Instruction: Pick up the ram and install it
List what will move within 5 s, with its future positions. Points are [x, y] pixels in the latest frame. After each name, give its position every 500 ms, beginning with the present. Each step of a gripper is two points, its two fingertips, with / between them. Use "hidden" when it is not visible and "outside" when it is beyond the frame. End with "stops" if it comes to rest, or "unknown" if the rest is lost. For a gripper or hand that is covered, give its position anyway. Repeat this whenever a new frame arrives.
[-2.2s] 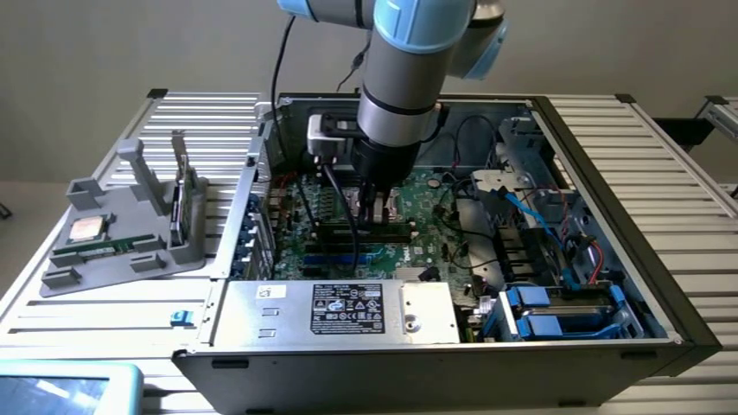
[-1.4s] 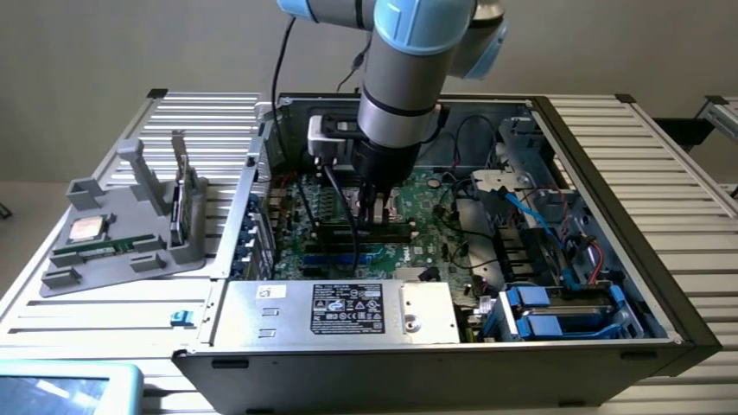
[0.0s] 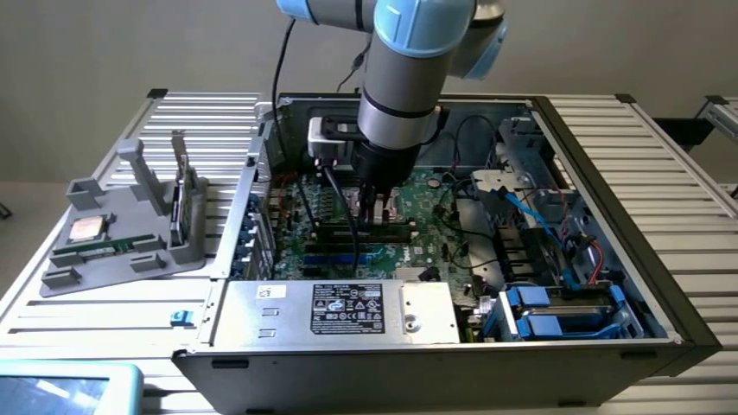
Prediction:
gripper: [365, 227]/[365, 227] [364, 225]/[365, 229] [364, 225]/[365, 230] [364, 225]/[365, 230] [365, 224]/[365, 229] [365, 224]/[365, 230] [365, 221]/[365, 231] [365, 220]/[365, 230] [365, 216]/[365, 226] [365, 212]/[366, 222] [365, 210]/[366, 219]

